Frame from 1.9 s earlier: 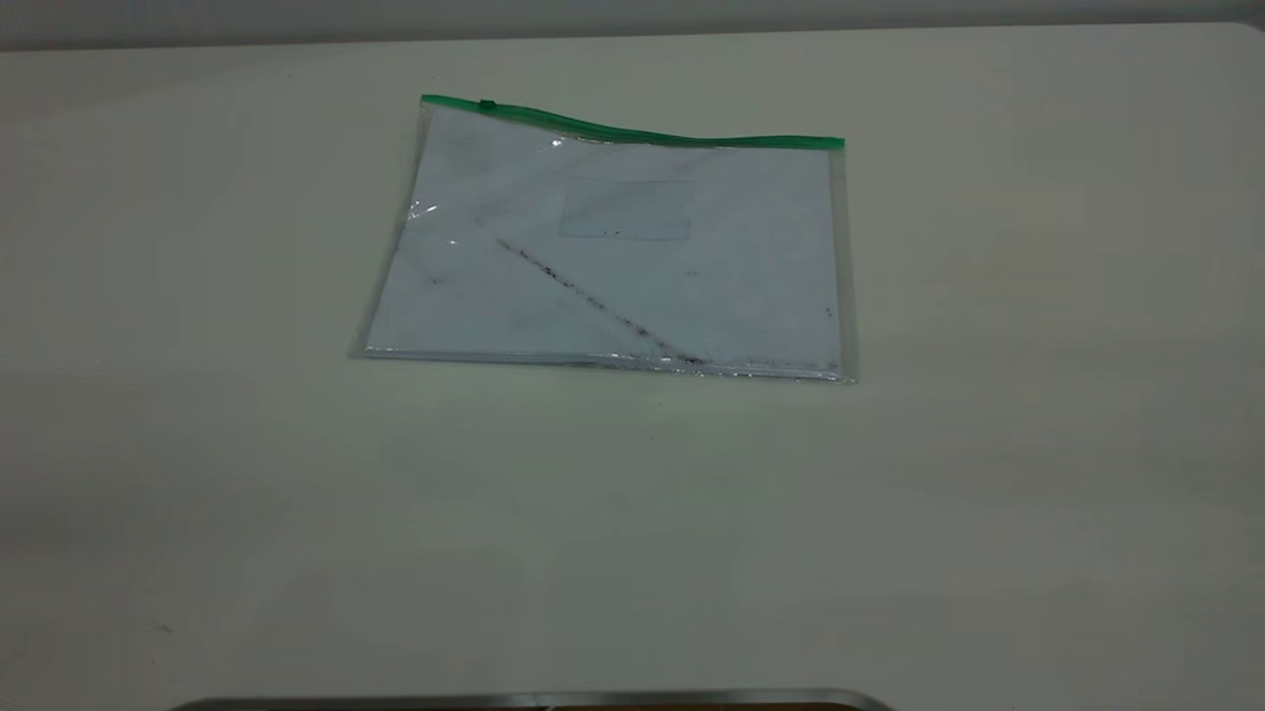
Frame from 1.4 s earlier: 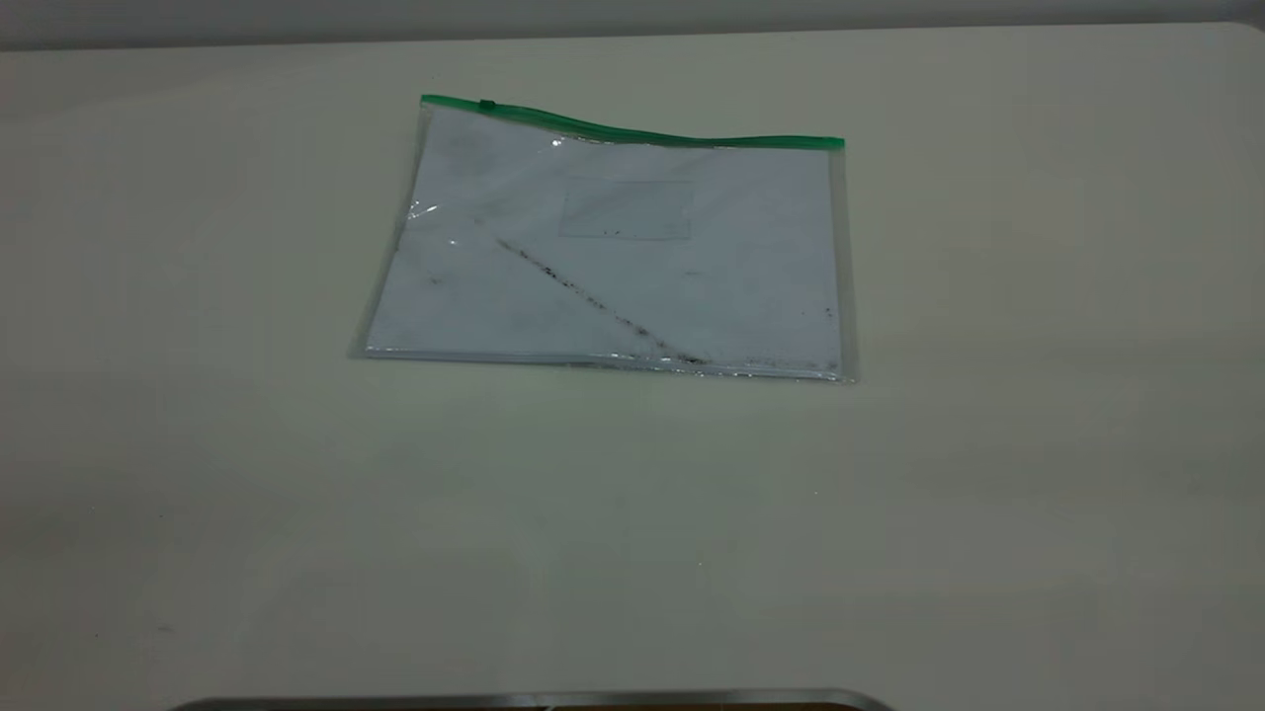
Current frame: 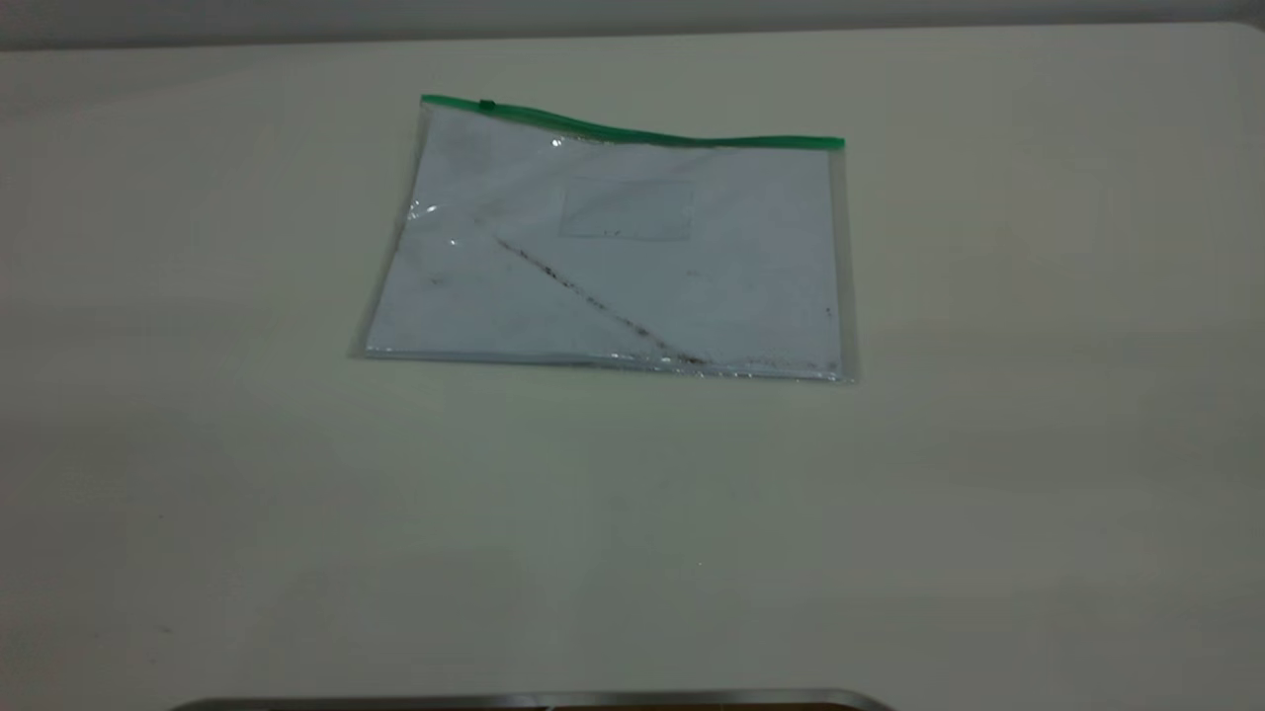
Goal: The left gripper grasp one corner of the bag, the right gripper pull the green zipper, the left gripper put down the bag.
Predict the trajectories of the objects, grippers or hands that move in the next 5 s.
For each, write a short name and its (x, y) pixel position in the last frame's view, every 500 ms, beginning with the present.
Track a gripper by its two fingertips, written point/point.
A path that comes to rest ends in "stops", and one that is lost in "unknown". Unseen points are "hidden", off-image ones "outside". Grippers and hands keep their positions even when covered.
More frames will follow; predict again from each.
clear document bag with green zipper: (617, 249) (617, 249) (617, 249) (617, 249) (617, 249) (617, 249) (619, 240) (622, 231) (624, 222) (637, 301) (683, 378)
green zipper slider: (486, 105) (486, 105) (486, 105) (486, 105) (486, 105) (486, 105) (501, 82) (517, 59) (532, 35) (618, 73) (708, 147)
robot's left gripper: outside outside outside outside (348, 121)/(398, 118) (382, 132)/(429, 128) (411, 157)/(456, 149) (456, 160)/(485, 148) (499, 100)/(501, 100) (547, 115)/(547, 118) (639, 188)/(636, 192)
robot's right gripper: outside outside outside outside outside outside outside outside outside outside (957, 56)/(1020, 34)

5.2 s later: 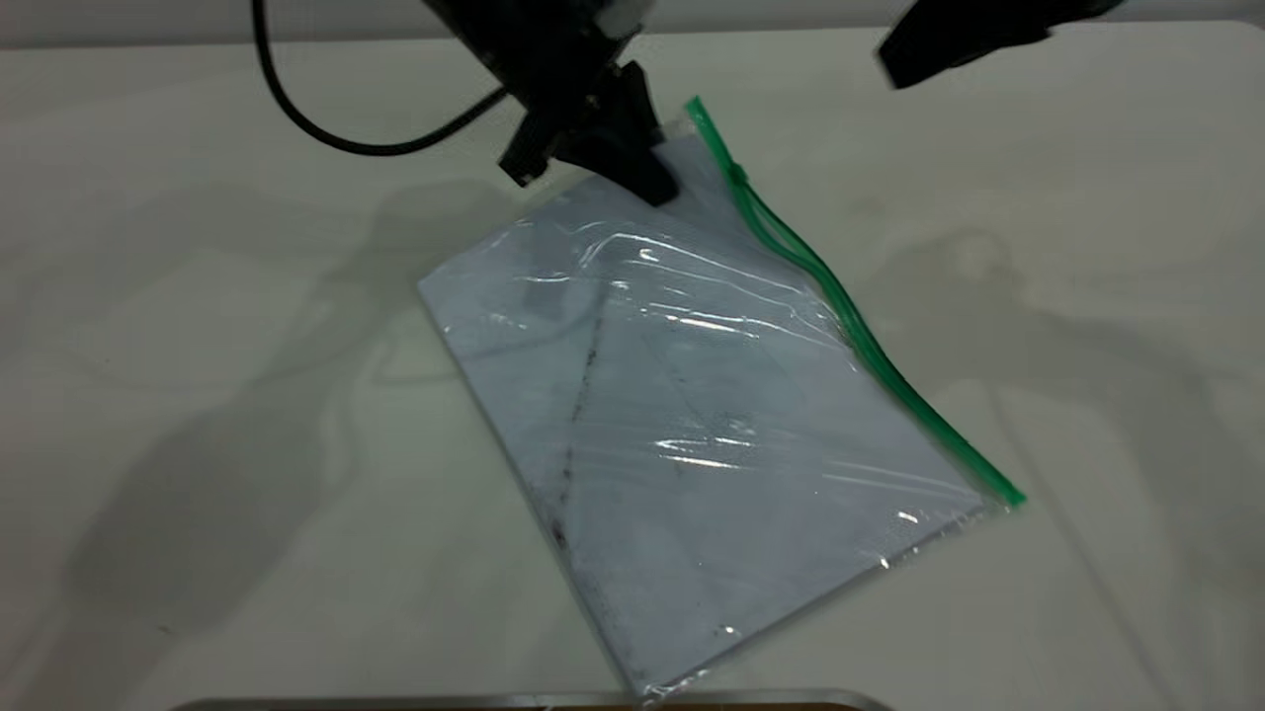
clear document bag with green zipper: (704, 401) (796, 357) (853, 343) (866, 358) (868, 358) (862, 350) (857, 341) (847, 329) (830, 310) (815, 293) (804, 272)
green zipper slider: (737, 176) hidden hidden hidden (874, 105) (875, 106) (875, 106) (876, 107) (878, 107) (888, 113) (918, 138)
robot's left gripper: (676, 194)/(673, 199) (778, 117)/(776, 123) (800, 123)/(798, 129) (823, 137)/(821, 143) (824, 135)/(821, 141) (824, 135)/(821, 141) (830, 126)/(827, 132) (804, 103)/(802, 109) (795, 100)/(793, 106) (774, 62)/(772, 68) (757, 53)/(755, 59)
robot's right gripper: (888, 68)/(940, 50) (820, 100)/(860, 83) (835, 94)/(878, 73) (846, 88)/(874, 74) (858, 97)/(874, 89) (861, 102)/(878, 95) (872, 107)/(874, 106) (869, 102)/(872, 101) (878, 105)/(882, 103) (882, 104)/(885, 102) (921, 142)/(924, 139)

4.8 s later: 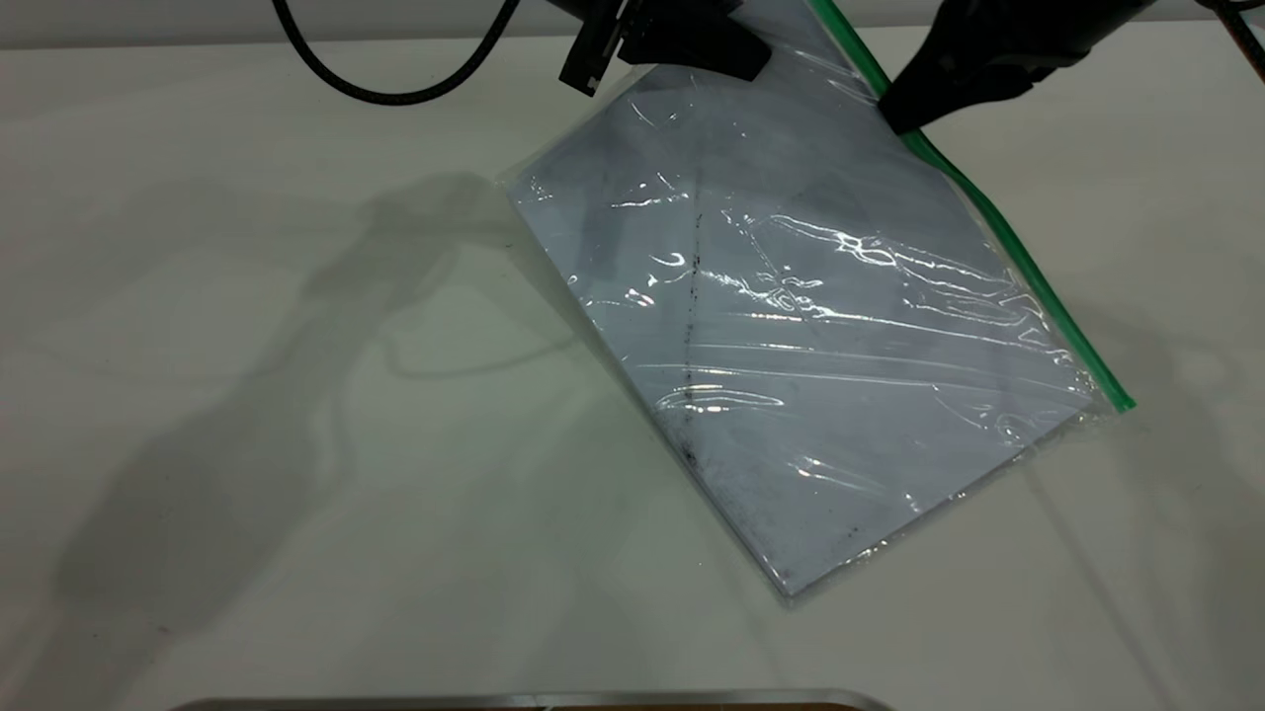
clear document bag with green zipper: (808, 284) (795, 247) (802, 244) (792, 257) (760, 289) (729, 320) stops
green zipper slider: (903, 124) (953, 169) (1046, 247) (1083, 294) (1047, 301) (1012, 308) stops
robot's left gripper: (768, 60)/(766, 66) (713, 32)/(711, 38) (705, 28)/(703, 34) (701, 26)/(699, 32) (696, 29)/(694, 36) outside/(687, 24) outside outside outside outside outside
robot's right gripper: (903, 126)/(907, 124) (947, 167)/(951, 165) (1046, 250)/(1050, 246) (1120, 317)/(1125, 314) (1140, 337)/(1154, 333) (1094, 321)/(1157, 303) (1019, 122)/(1086, 97) outside outside outside outside

